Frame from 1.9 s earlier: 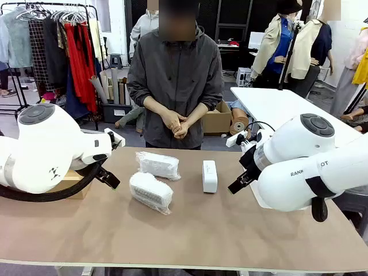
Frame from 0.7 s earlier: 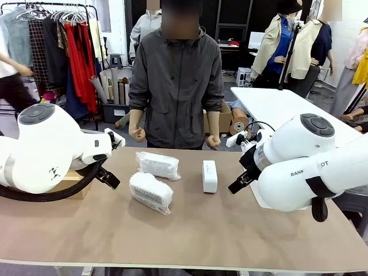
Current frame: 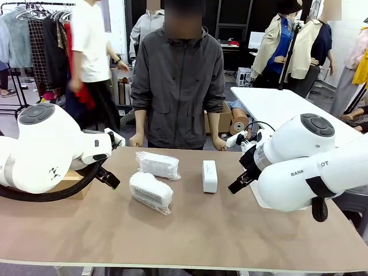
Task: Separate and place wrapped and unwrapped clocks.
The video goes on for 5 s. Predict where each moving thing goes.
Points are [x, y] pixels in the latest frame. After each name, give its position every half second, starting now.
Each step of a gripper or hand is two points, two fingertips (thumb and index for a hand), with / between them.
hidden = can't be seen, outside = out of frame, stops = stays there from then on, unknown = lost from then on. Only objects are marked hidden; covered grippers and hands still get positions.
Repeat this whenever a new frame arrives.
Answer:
hand on the left: [141, 145]/[137, 148] [144, 145]/[140, 148] [148, 146]/[144, 149] [152, 146]/[148, 150] [154, 147]/[150, 150] [155, 147]/[151, 151] stops
robot's left gripper: [116, 187]/[97, 175] [122, 189]/[105, 176] [117, 169]/[104, 157] [106, 150]/[103, 135] [103, 147]/[101, 131] [101, 147]/[100, 131] [93, 134]/[97, 118] [88, 128]/[94, 112] [83, 121]/[89, 108] stops
robot's right gripper: [248, 179]/[230, 191] [241, 181]/[224, 194] [243, 162]/[229, 174] [251, 137]/[245, 147] [256, 133]/[251, 144] [257, 132]/[252, 143] [256, 114]/[255, 125] [258, 112]/[259, 122] [259, 107]/[263, 121] [261, 106]/[266, 120] [264, 106]/[269, 118]

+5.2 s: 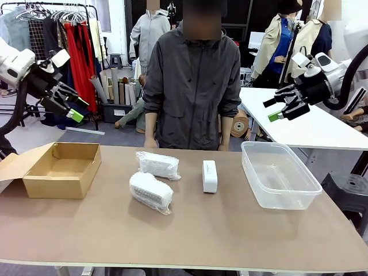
hand on the left: [157, 148]/[152, 152] [156, 146]/[151, 151] [154, 143]/[150, 150] [153, 144]/[148, 153] [153, 147]/[147, 158] [153, 149]/[146, 161] [152, 149]/[146, 162] [152, 150]/[146, 162] [153, 150]/[147, 162] [155, 150]/[149, 162] [156, 149]/[150, 162]
robot's left gripper: [81, 119]/[87, 107] [81, 119]/[87, 107] [81, 119]/[87, 107] [81, 119]/[87, 107] [81, 119]/[87, 107] [81, 119]/[87, 107] [81, 119]/[87, 107] [86, 121]/[93, 109] [109, 119]/[112, 108] [136, 145]/[135, 132] [136, 155]/[136, 140]

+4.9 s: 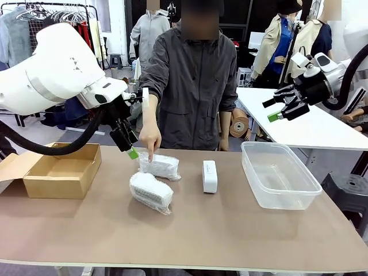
hand on the left: [156, 150]/[150, 162] [157, 148]/[151, 160] [156, 148]/[149, 159] [158, 147]/[151, 159] [159, 145]/[152, 159] [160, 145]/[153, 159] [160, 144]/[155, 159] [159, 147]/[154, 160] [158, 147]/[153, 157] [157, 146]/[152, 153] [156, 145]/[152, 150]
robot's left gripper: [136, 156]/[136, 141] [136, 154]/[135, 139] [136, 177]/[146, 158] [139, 187]/[151, 166] [143, 189]/[155, 169] [144, 191]/[156, 171] [147, 194]/[160, 175] [145, 195]/[159, 177] [146, 199]/[159, 181] [149, 196]/[157, 185] [149, 189]/[155, 179]

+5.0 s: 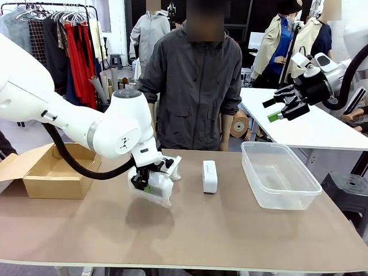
bubble-wrapped clock: [151, 185] [152, 163] [153, 140] [153, 132] [152, 132] [152, 132] [125, 122] [73, 120] [49, 125] [49, 127] [50, 132]
hand on the left: [156, 145]/[152, 150] [157, 146]/[153, 150] [157, 146]/[153, 151] [156, 146]/[152, 151] [154, 146]/[150, 151] [152, 147]/[148, 151] [148, 147]/[144, 151] [145, 147]/[142, 152] [144, 147]/[140, 152] stops
hand on the right: [219, 150]/[222, 154] [218, 150]/[221, 154] [218, 150]/[220, 154] [216, 150]/[219, 154] [215, 150]/[218, 154] [213, 150]/[216, 154] [209, 150]/[212, 154] [205, 150]/[208, 154] [203, 150]/[207, 154] stops
robot's left gripper: [149, 189]/[155, 179] [152, 170]/[157, 159] [152, 142]/[156, 132] [154, 138]/[158, 127] [154, 139]/[158, 128] [154, 139]/[158, 128] [130, 126]/[129, 116] [79, 124]/[70, 116] [56, 129]/[44, 121] [58, 129]/[46, 121] [61, 134]/[48, 128]

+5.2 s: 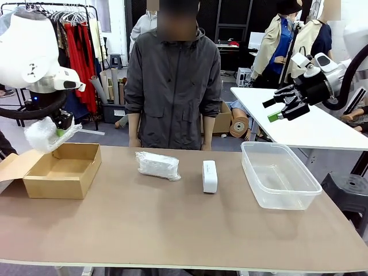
bubble-wrapped clock: [51, 133] [54, 138] [57, 142] [60, 148] [60, 155] [55, 160] [53, 166] [54, 168] stops
robot's left gripper: [60, 134]/[47, 129] [60, 135]/[47, 131] [66, 138]/[53, 136] [69, 150]/[56, 147] [67, 156]/[54, 153] [62, 161]/[49, 157] [60, 167]/[47, 164] [60, 168]/[46, 164] [65, 162]/[42, 156] [68, 154]/[44, 148] [69, 154]/[45, 148]

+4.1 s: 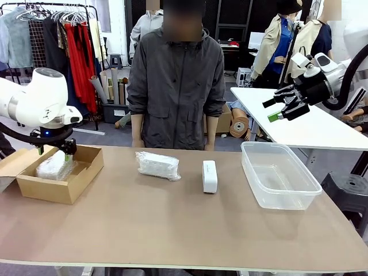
hand on the left: [144, 147]/[140, 152] [144, 147]/[140, 152] [144, 147]/[140, 152] [143, 147]/[139, 152] [143, 147]/[139, 152] [143, 147]/[139, 152] [143, 147]/[139, 152] [144, 147]/[140, 152] [145, 147]/[141, 152] [152, 147]/[148, 151] [157, 147]/[152, 151]
hand on the right: [204, 151]/[208, 155] [204, 151]/[207, 155] [203, 151]/[207, 155] [203, 151]/[206, 155] [203, 151]/[206, 155] [203, 151]/[206, 155] [203, 151]/[206, 155] [203, 151]/[207, 155] [205, 151]/[208, 155] [210, 150]/[214, 154] [213, 149]/[217, 152]
robot's left gripper: [65, 160]/[42, 154] [69, 153]/[45, 147] [69, 154]/[45, 148] [70, 154]/[46, 148] [90, 135]/[73, 128] [95, 124]/[91, 113] [98, 117]/[98, 101] [98, 119]/[99, 103] [100, 105]/[106, 92] [98, 100]/[105, 88] [98, 100]/[105, 88]

